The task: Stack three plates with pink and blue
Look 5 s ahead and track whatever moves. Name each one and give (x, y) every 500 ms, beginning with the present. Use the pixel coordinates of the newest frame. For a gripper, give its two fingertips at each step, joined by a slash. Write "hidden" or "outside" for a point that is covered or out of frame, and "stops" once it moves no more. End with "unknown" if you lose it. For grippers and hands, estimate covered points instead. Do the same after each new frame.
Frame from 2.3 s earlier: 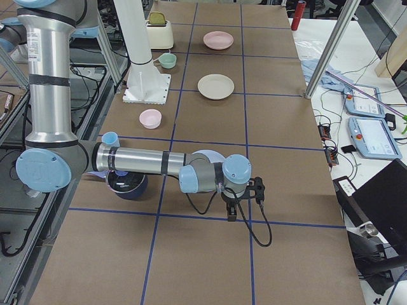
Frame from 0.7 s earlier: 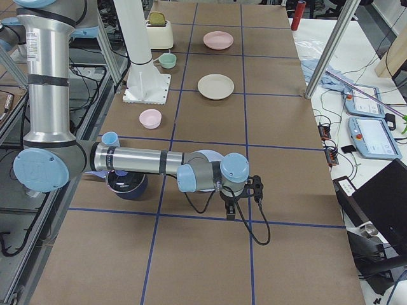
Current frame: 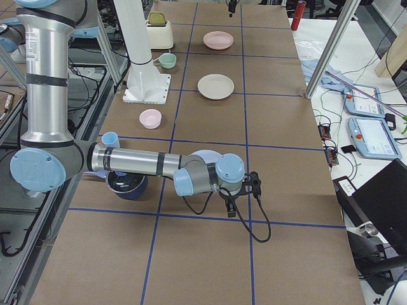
pink plate: (218, 40) (218, 40) (218, 40) (216, 41) (215, 44) (215, 52) (215, 61) (215, 72) (216, 82) stops
left black gripper (near arm): (231, 217)/(231, 213) (231, 214)/(231, 211) (231, 213)/(231, 210) (230, 212)/(230, 209) (229, 211)/(229, 207) (228, 205)/(228, 202) (224, 202)/(224, 199) (218, 200)/(218, 197) (212, 199)/(212, 195) (210, 198)/(210, 194) (209, 198)/(209, 193)
right black gripper (far arm): (230, 17)/(231, 15) (225, 27)/(225, 25) (221, 33)/(222, 31) (219, 34)/(220, 32) (218, 37)/(218, 35) (216, 44)/(216, 43) (215, 53)/(215, 51) (215, 62)/(215, 60) (214, 71)/(215, 69) (216, 70)/(217, 68) (219, 66)/(219, 64)

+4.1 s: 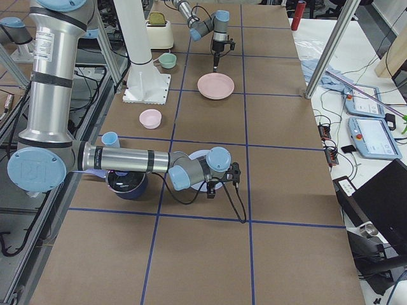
light blue plate: (205, 171) (205, 171) (205, 171) (207, 168) (217, 146) (226, 124) (222, 102) (216, 79) (215, 79) (215, 82) (216, 85)
left black gripper (near arm): (211, 198)/(211, 194) (210, 198)/(210, 194) (209, 198)/(209, 193) (209, 195)/(209, 188) (217, 169)/(217, 164) (226, 143)/(226, 139) (221, 119)/(221, 115) (215, 94)/(215, 91) (218, 104)/(218, 100) (222, 119)/(222, 115) (226, 133)/(227, 130)
right black gripper (far arm): (214, 73)/(215, 71) (217, 69)/(217, 67) (219, 65)/(219, 63) (222, 61)/(222, 59) (225, 54)/(225, 52) (228, 47)/(228, 45) (231, 41)/(231, 40) (233, 36)/(233, 34) (235, 29)/(235, 27) (236, 22)/(236, 20) (237, 15)/(237, 13)

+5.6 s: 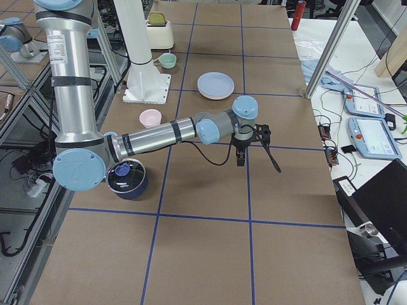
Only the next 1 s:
left black gripper (near arm): (240, 166)/(240, 163) (238, 179)/(238, 176) (235, 193)/(235, 190)

